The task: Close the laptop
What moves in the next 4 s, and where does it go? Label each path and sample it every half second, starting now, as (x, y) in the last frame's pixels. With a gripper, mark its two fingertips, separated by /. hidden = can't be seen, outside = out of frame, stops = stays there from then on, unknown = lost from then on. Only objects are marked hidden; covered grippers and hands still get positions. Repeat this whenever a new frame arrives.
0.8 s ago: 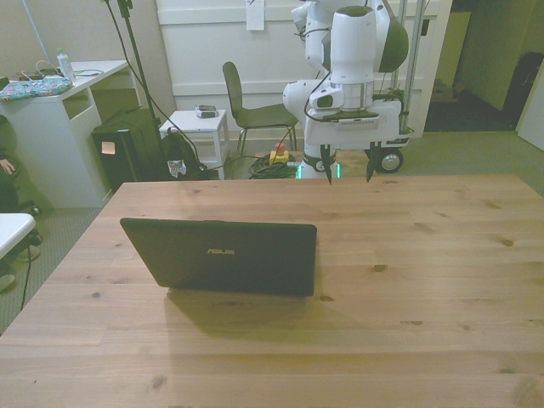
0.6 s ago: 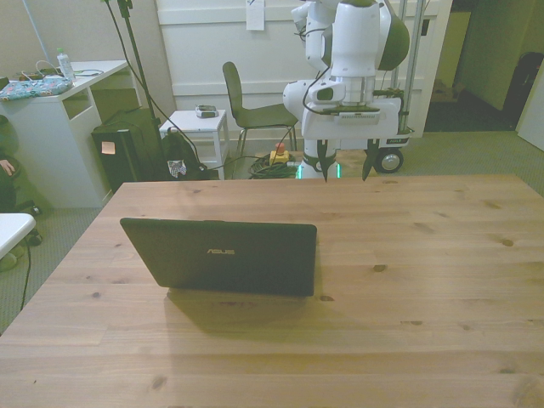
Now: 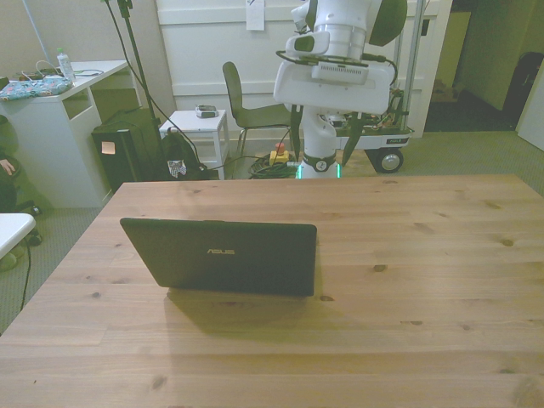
black ASUS laptop: (228, 255) (228, 255) (228, 255) (228, 255) (228, 255) (228, 255) (228, 255) (230, 247) (235, 239)
gripper: (296, 156)/(340, 161) (236, 141)/(290, 151) (183, 177)/(240, 188) (185, 247)/(241, 256) (189, 254)/(240, 262) (197, 254)/(230, 260) (215, 242)/(217, 242) (226, 218)/(226, 218) (254, 219)/(254, 219)

